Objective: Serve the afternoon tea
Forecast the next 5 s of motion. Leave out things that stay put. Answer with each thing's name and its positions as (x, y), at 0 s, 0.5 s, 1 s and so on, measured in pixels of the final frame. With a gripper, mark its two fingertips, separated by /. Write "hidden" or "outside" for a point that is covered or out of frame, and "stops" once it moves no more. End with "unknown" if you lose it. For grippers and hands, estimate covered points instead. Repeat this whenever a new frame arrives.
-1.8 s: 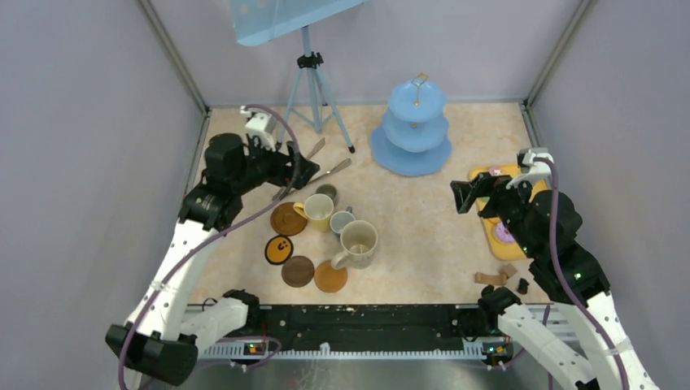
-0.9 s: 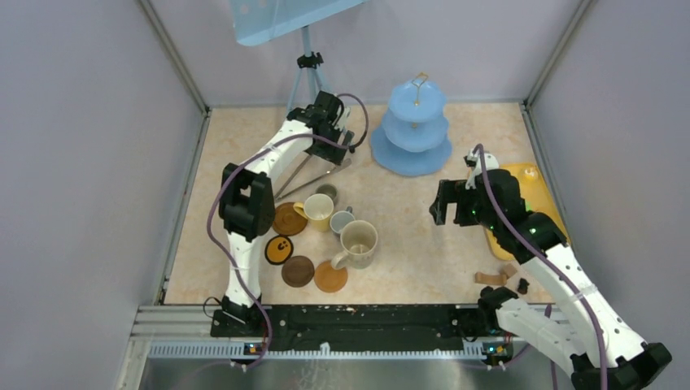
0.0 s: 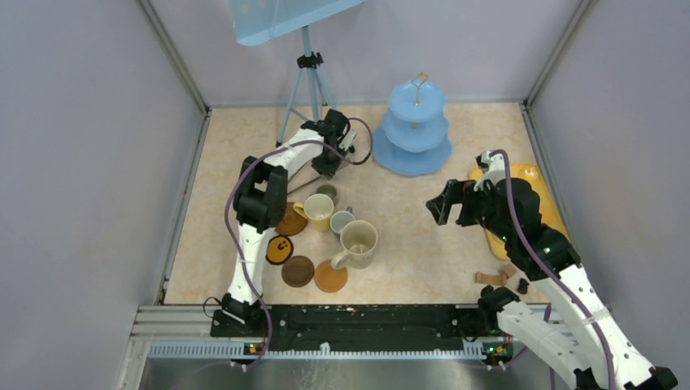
metal tongs: (312, 172) (316, 172) hidden hidden (357, 143) (373, 150) (381, 152) (390, 162) stops
robot's left gripper: (322, 175)/(329, 179) (317, 176)/(318, 177) (305, 151)/(306, 152) (347, 134)/(348, 134) (366, 134)/(366, 135) (378, 145)/(378, 145) (385, 141)/(385, 141) (394, 151)/(394, 151) (396, 147)/(396, 147) stops
robot's right gripper: (428, 202)/(458, 198) (427, 203)/(457, 199) (431, 191)/(462, 194) (425, 191)/(455, 192) (398, 200)/(412, 188) (400, 192)/(399, 181) (402, 197)/(398, 184) (402, 185)/(396, 173) (403, 188)/(396, 176) stops

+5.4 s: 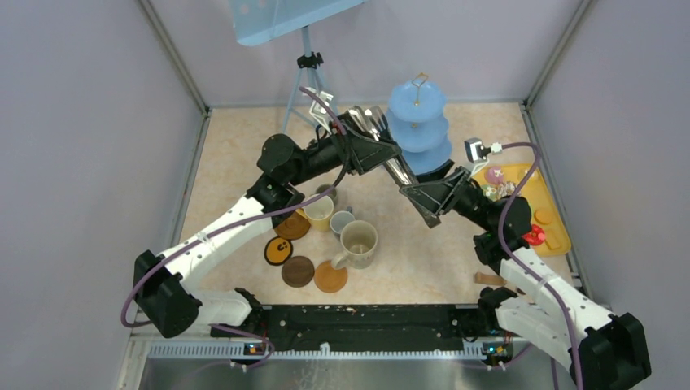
metal tongs: (395, 163) (394, 159) (406, 172) (415, 204) (457, 190) (497, 182) (503, 185) (508, 189) (509, 193) stops
robot's left gripper: (397, 143)/(400, 147) (392, 147)/(401, 151) (356, 156)/(377, 163) (355, 134)/(379, 146) (344, 130)/(372, 146) (352, 144)/(382, 166) (354, 151)/(386, 177) (341, 146)/(375, 170) stops
robot's right gripper: (401, 185)/(398, 179) (399, 183)/(398, 179) (406, 187)/(411, 187) (411, 218)/(420, 219) (444, 202)/(455, 206) (490, 186)/(500, 195) (495, 185)/(504, 194) (503, 193)/(515, 203) (498, 197)/(510, 209) stops

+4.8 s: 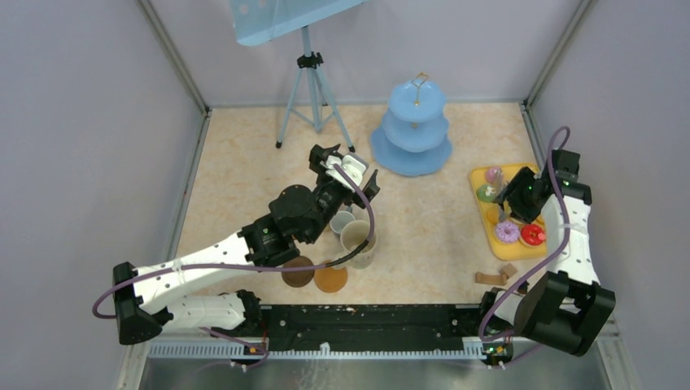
metal tongs: (505, 198) (510, 194) (508, 197) (509, 199) (509, 200) (512, 192) (480, 176) (458, 158) (453, 151) stops
chocolate striped donut: (509, 192) (509, 192) (509, 190) (509, 189) (509, 189) (513, 176) (478, 158) (453, 141) (451, 137) hidden hidden
robot's right gripper: (496, 201)/(509, 213) (501, 198)/(516, 209) (499, 203)/(513, 214) (501, 204)/(513, 214) (500, 206)/(513, 215) (507, 205)/(516, 212) (469, 182)/(477, 187) (452, 168)/(459, 173) (442, 156)/(448, 161) (436, 153)/(446, 160) (439, 158)/(450, 164)

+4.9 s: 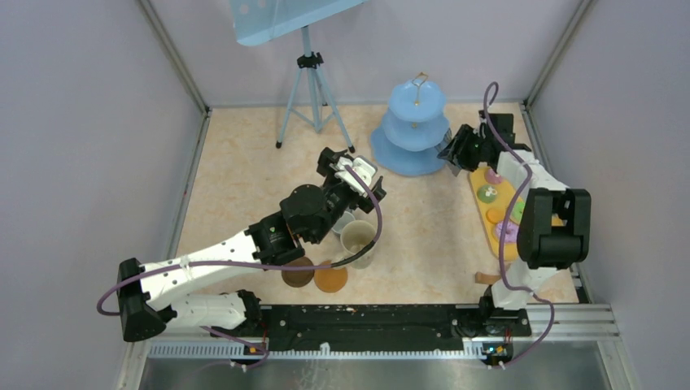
metal tongs: (451, 152) (460, 170) (522, 203) (521, 212) (518, 217) (517, 217) (516, 208) (475, 180) (448, 169) (443, 162) (441, 162)
green donut: (520, 212) (520, 212) (520, 212) (520, 212) (520, 211) (520, 208) (517, 196) (473, 164) (444, 154) (439, 151) (436, 150)
robot's right gripper: (438, 156)/(448, 162) (454, 178)/(466, 183) (515, 208)/(526, 217) (513, 216)/(524, 226) (508, 221)/(520, 232) (509, 220)/(519, 229) (515, 214)/(525, 221) (466, 188)/(475, 192) (445, 178)/(452, 182) (437, 164)/(445, 168) (436, 169)/(444, 171)

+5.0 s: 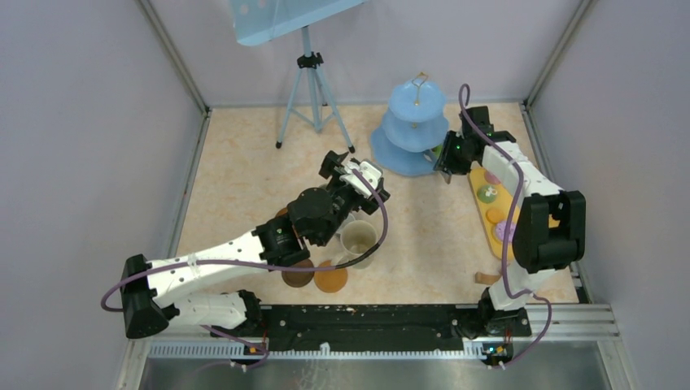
metal tongs: (441, 162) (442, 162) (443, 162) (472, 188) (510, 223) (508, 231) (501, 239) (500, 241) (500, 242) (500, 242) (504, 229)
purple donut: (507, 232) (507, 232) (507, 232) (507, 232) (507, 232) (507, 232) (507, 232) (507, 232) (507, 231) (508, 230) (510, 211)
robot's left gripper: (350, 154)/(382, 178) (350, 154)/(382, 178) (351, 154)/(383, 178) (353, 155)/(384, 179) (355, 157)/(386, 182) (360, 161)/(390, 188) stops
robot's right gripper: (436, 169)/(444, 171) (434, 167)/(444, 170) (434, 165)/(449, 169) (452, 191)/(465, 194) (506, 224)/(518, 233) (499, 236)/(510, 247) (490, 242)/(501, 256) (491, 244)/(502, 258) (488, 246)/(499, 260) (491, 247)/(499, 257) (499, 237)/(508, 245)

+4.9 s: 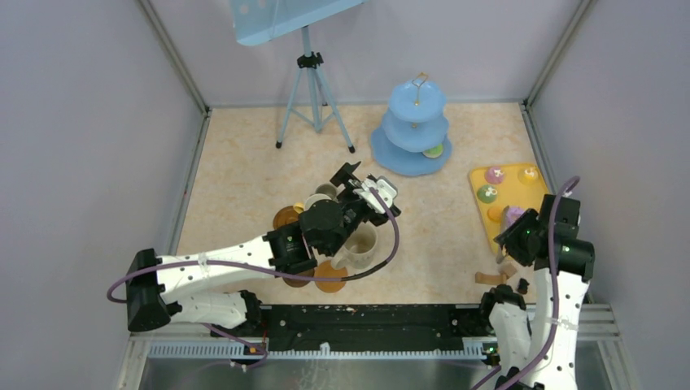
metal tongs: (507, 234) (471, 197) (421, 191) (405, 177) (396, 166) (397, 165) (400, 170) (417, 187) (482, 210) (524, 235) (523, 239)
purple donut: (514, 217) (468, 173) (409, 170) (397, 154) (390, 142) stops
robot's left gripper: (362, 163)/(391, 190) (360, 162)/(390, 188) (358, 160)/(388, 186) (355, 158)/(386, 183) (353, 156)/(384, 181) (353, 154)/(384, 179) (349, 154)/(380, 178) (355, 158)/(385, 183) (359, 162)/(388, 188) stops
robot's right gripper: (498, 240)/(507, 249) (469, 202)/(476, 208) (414, 201)/(421, 204) (391, 182)/(398, 185) (390, 173)/(398, 175) (390, 169)/(399, 172) (392, 174)/(404, 177) (408, 198)/(418, 200) (475, 217)/(486, 224) (522, 234)/(529, 247) (516, 233)/(523, 248)

